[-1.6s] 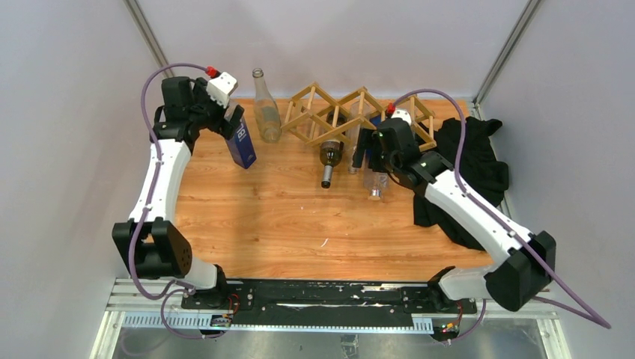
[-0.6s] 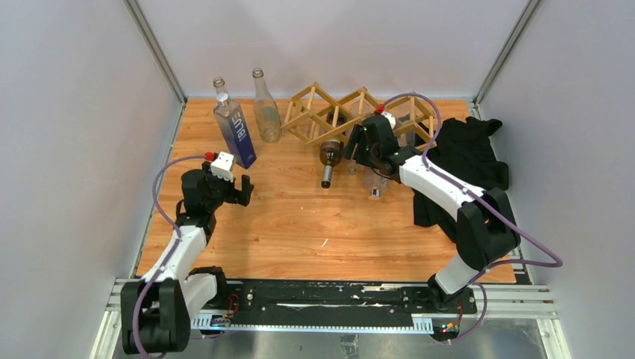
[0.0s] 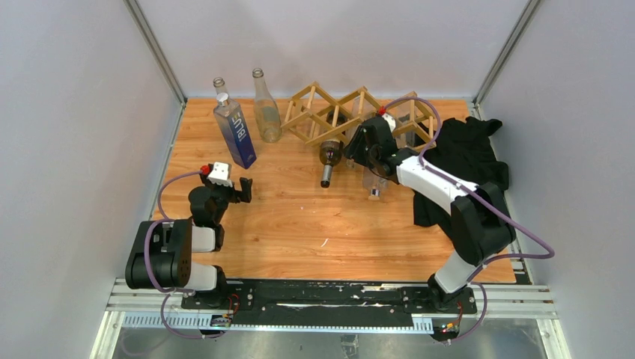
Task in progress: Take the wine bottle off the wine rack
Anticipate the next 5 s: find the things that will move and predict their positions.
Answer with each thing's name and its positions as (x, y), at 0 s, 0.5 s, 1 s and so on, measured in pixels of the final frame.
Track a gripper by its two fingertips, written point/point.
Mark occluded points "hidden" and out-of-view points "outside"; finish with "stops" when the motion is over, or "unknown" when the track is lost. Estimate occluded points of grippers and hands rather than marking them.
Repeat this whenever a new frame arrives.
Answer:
clear glass bottle: (355, 138) (357, 141) (359, 146) (357, 153) (354, 159) (337, 156) (314, 153) (310, 166) (306, 174) (310, 181) (314, 188)
robot's right gripper: (345, 152)/(356, 157) (350, 158)/(358, 161) (356, 166)/(363, 169) (369, 171)/(377, 174) (367, 183)/(375, 186) (350, 176)/(359, 177) (325, 170)/(335, 169) (322, 179)/(331, 177) (315, 177)/(324, 174) (320, 188)/(329, 182) (319, 195)/(329, 188)

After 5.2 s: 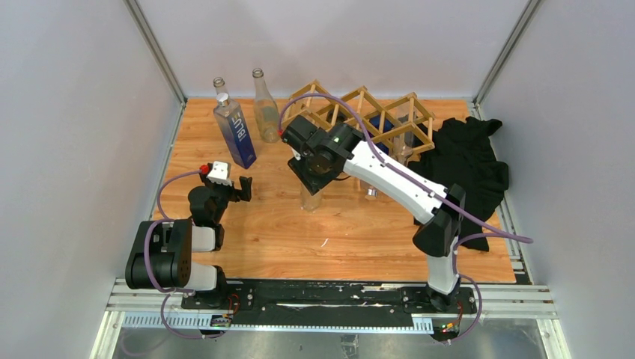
clear glass bottle: (311, 186) (303, 191) (276, 210) (274, 211) (274, 211) (274, 211) (274, 211) (274, 210) (271, 214) (271, 212) (276, 193)
robot's right gripper: (313, 192)/(323, 184) (302, 189)/(324, 172) (307, 185)/(330, 169) (308, 226)/(331, 212) (303, 212)/(328, 215) (303, 208)/(327, 211) (300, 200)/(322, 209) (302, 194)/(319, 208) (298, 196)/(311, 207) (299, 195)/(308, 202) (299, 185)/(303, 186)

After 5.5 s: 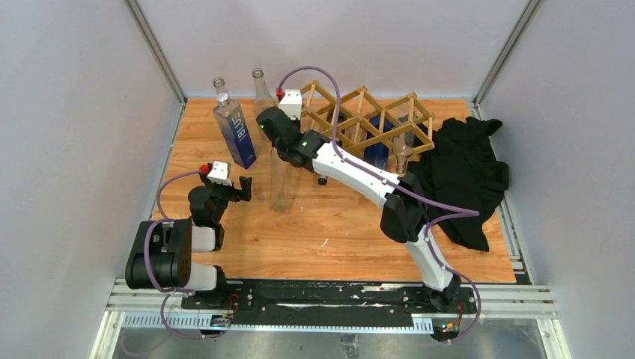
clear glass bottle: (282, 175) (277, 157) (269, 139) (266, 131) (269, 132) stops
robot's left gripper: (224, 171)/(251, 176) (224, 171)/(251, 176) (224, 171)/(251, 176) (224, 171)/(251, 176) (224, 171)/(251, 176) (224, 171)/(251, 176) (225, 170)/(251, 176) (214, 140)/(243, 149) (208, 134)/(237, 146) (206, 141)/(235, 154) (208, 146)/(236, 161)
robot's right gripper: (281, 132)/(287, 132) (273, 116)/(280, 115) (260, 98)/(267, 96) (256, 95)/(262, 93) (258, 108)/(264, 106) (260, 112)/(266, 109) (264, 115)/(272, 112) (264, 123)/(279, 117) (261, 120)/(287, 108) (339, 125)/(373, 121) (397, 164)/(426, 174)

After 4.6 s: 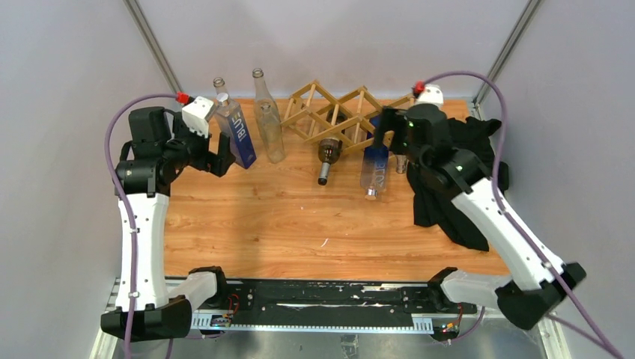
clear glass bottle: (403, 141) (403, 141) (403, 141) (403, 141) (403, 147) (403, 153) (404, 162) (398, 168) (371, 175) (330, 187) (296, 198)
robot's left gripper: (206, 143)/(235, 157) (209, 148)/(237, 163) (223, 160)/(246, 174) (228, 166)/(249, 182) (235, 174)/(253, 193) (240, 166)/(257, 188) (245, 165)/(261, 190) (252, 164)/(267, 191) (265, 168)/(275, 199) (272, 167)/(278, 201) (269, 183)/(273, 218)
robot's right gripper: (374, 131)/(407, 134) (394, 167)/(422, 176) (391, 160)/(411, 168) (392, 159)/(402, 164) (394, 165)/(402, 169) (399, 181)/(407, 185) (403, 191)/(411, 195) (409, 194)/(417, 197) (394, 189)/(401, 191) (345, 201)/(352, 199) (313, 208)/(320, 205)

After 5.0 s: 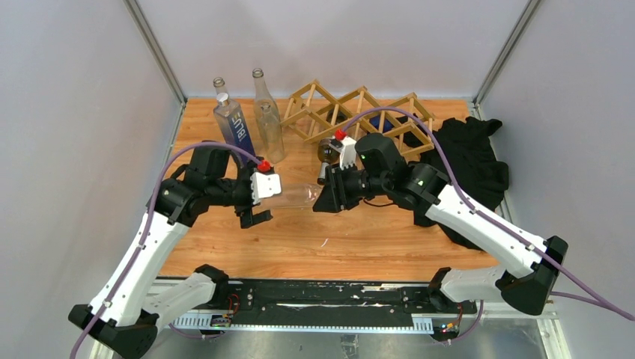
clear glass bottle: (297, 197) (287, 203) (286, 201) (286, 195) (287, 190) (287, 186) (291, 185) (293, 177) (283, 164) (268, 153) (258, 147)
robot's left gripper: (269, 182)/(274, 216) (268, 190)/(271, 222) (269, 196)/(272, 217) (275, 189)/(284, 206) (281, 189)/(290, 205) (281, 189)/(290, 204) (277, 180)/(293, 202) (223, 147)/(246, 158) (199, 138)/(226, 146) (193, 139)/(221, 147) (191, 138)/(219, 148)
robot's right gripper: (314, 208)/(321, 205) (303, 217)/(309, 213) (297, 216)/(311, 205) (309, 187)/(329, 172) (293, 155)/(312, 147) (287, 141)/(294, 138) (287, 148)/(295, 146) (281, 140)/(290, 136) (268, 135)/(276, 130) (249, 130)/(256, 125) (240, 127)/(247, 122)

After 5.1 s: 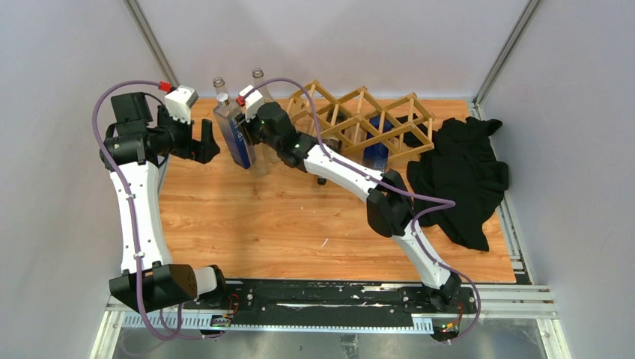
dark wine bottle: (330, 147) (330, 147) (330, 147) (330, 147) (330, 147) (330, 147) (331, 150) (333, 155) (336, 161) (341, 171) (344, 176)
robot's left gripper: (191, 139)/(219, 148) (192, 140)/(220, 150) (194, 144)/(221, 156) (200, 155)/(225, 167) (201, 156)/(226, 170) (204, 157)/(229, 170) (211, 162)/(234, 176) (224, 169)/(243, 184) (229, 172)/(246, 186) (232, 174)/(249, 190) (243, 178)/(260, 199)
robot's right gripper: (240, 128)/(247, 122) (229, 131)/(247, 116) (235, 123)/(259, 105) (303, 160)/(332, 151) (315, 170)/(339, 167) (316, 169)/(332, 171) (325, 175)/(333, 177) (328, 180)/(336, 181) (332, 188)/(339, 190) (341, 204)/(349, 206) (347, 213)/(354, 214)

